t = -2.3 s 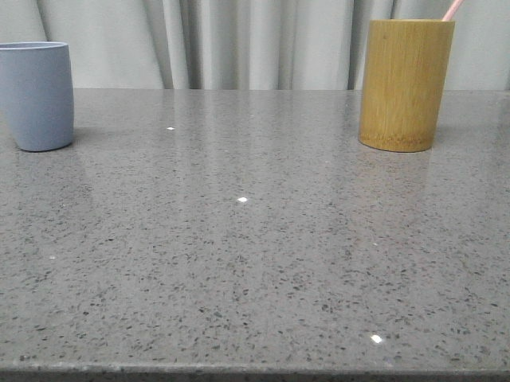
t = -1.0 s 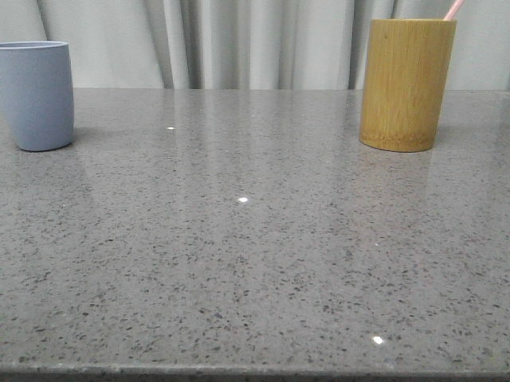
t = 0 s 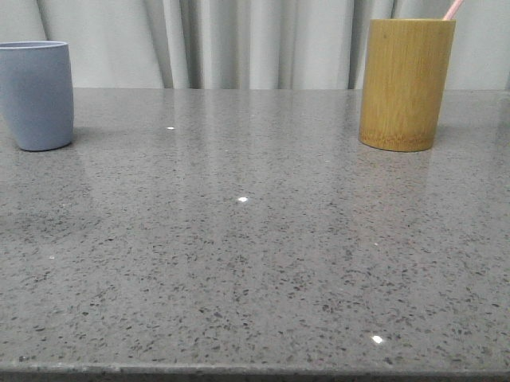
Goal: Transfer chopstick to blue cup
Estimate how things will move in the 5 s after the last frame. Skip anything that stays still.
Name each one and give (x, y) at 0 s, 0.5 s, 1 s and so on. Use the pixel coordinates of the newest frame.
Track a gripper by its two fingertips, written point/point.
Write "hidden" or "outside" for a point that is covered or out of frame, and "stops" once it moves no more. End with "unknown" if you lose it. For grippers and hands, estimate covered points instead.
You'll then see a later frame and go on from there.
blue cup: (36, 95) (36, 95) (36, 95) (36, 95) (36, 95) (40, 77) (138, 51) (217, 73) (231, 88) (232, 97) (235, 99)
black gripper: outside outside outside outside (30, 65)/(11, 72) (17, 47)/(6, 53) (112, 19)/(102, 25) (194, 42)/(183, 50) (210, 59)/(198, 67) (212, 68)/(198, 77) (217, 68)/(199, 80)

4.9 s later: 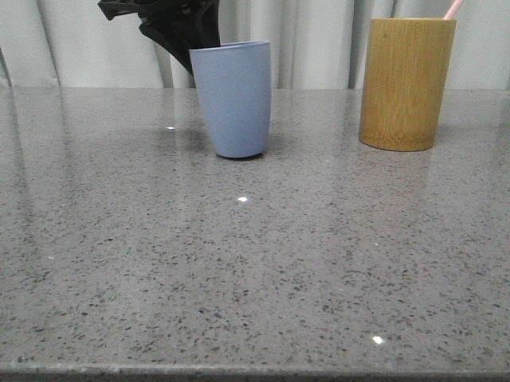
pink chopstick: (442, 28) (442, 28) (442, 28) (442, 28) (442, 28) (442, 28) (442, 28) (442, 28) (442, 28) (443, 26) (444, 17)

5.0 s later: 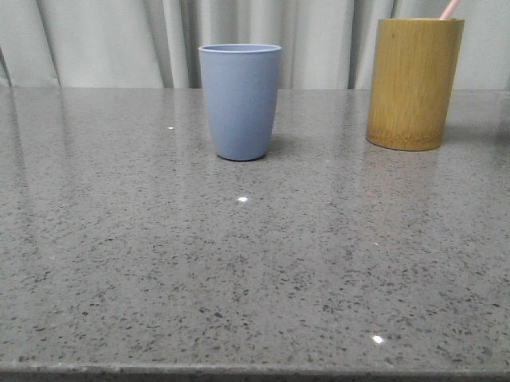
pink chopstick: (444, 17) hidden hidden hidden hidden (227, 44) stops

